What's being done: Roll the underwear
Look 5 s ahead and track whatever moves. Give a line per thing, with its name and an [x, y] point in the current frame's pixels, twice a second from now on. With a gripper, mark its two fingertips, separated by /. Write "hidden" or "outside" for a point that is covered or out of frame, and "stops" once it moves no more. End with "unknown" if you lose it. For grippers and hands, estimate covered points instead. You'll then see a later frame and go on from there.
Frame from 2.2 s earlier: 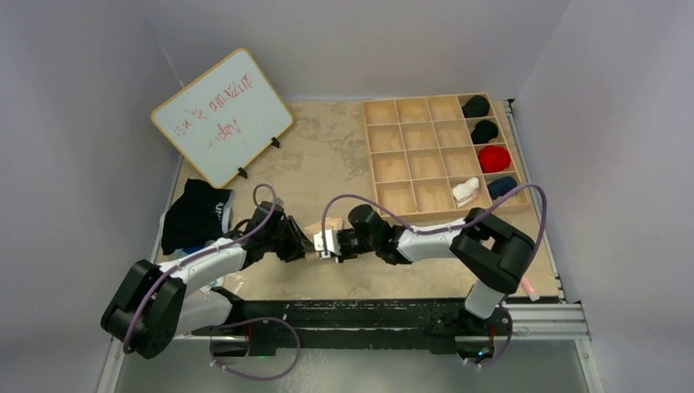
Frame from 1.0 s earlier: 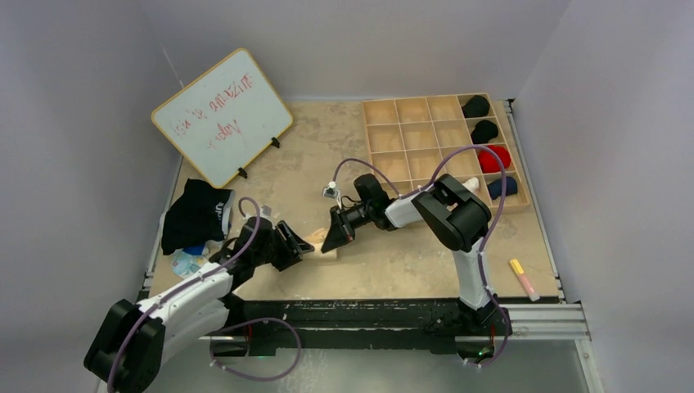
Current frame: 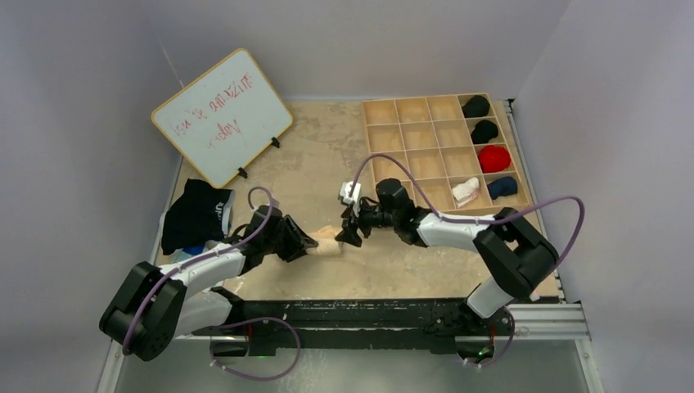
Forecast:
beige underwear: [324, 242] [323, 242] [323, 243] [322, 244] [321, 246] [321, 248] [322, 248] hidden hidden [316, 249] [316, 253]
robot's right gripper: [334, 238]/[339, 218] [325, 255]/[324, 237] [326, 249]/[326, 248] [321, 251]/[321, 250] [321, 251]/[321, 250] [329, 256]/[332, 241] [318, 257]/[318, 233] [322, 257]/[321, 240] [321, 251]/[321, 246] [314, 254]/[314, 250] [316, 260]/[318, 251]

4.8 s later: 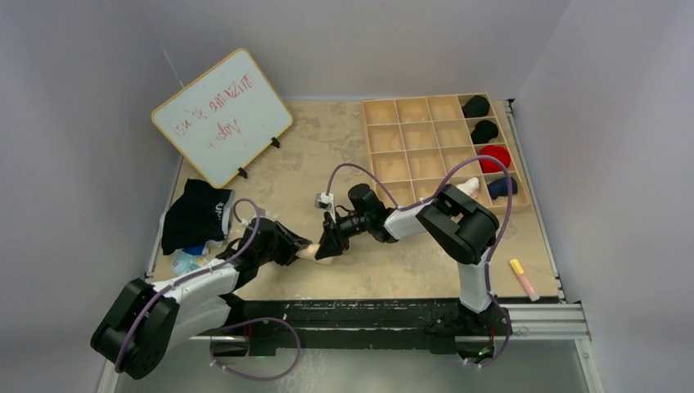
beige underwear: [316, 253] [317, 254] hidden hidden [316, 245] [338, 219] [391, 172] [436, 159] [456, 164] stops
robot's left gripper: [305, 250]/[310, 244] [308, 248]/[311, 244] [309, 249]/[313, 244] [309, 249]/[313, 244] [297, 252]/[307, 240] [276, 255]/[288, 240] stops
robot's right gripper: [315, 257]/[316, 252] [320, 255]/[325, 234] [317, 264]/[317, 236] [316, 255]/[316, 244] [315, 253]/[318, 244] [337, 222]/[343, 218] [377, 176]/[386, 176] [448, 153]/[457, 158] [463, 155]/[470, 160] [461, 165]/[468, 169] [459, 164]/[465, 169]

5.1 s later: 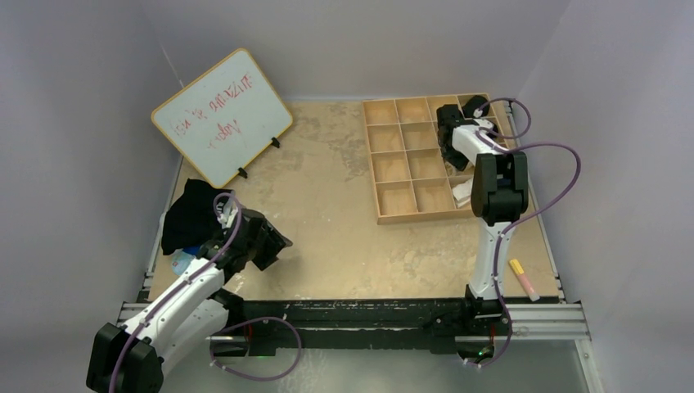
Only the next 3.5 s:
robot's left gripper: [278, 255]/[290, 242] [280, 254]/[292, 242] [282, 253]/[295, 240] [283, 253]/[295, 241] [283, 253]/[295, 241] [273, 210]/[295, 197] [228, 162]/[257, 151] [206, 163]/[235, 148]
robot's right gripper: [459, 164]/[465, 169] [459, 163]/[466, 169] [458, 150]/[475, 163] [458, 161]/[466, 167] [454, 151]/[472, 164] [430, 129]/[458, 138] [422, 140]/[451, 138] [422, 161]/[455, 158]

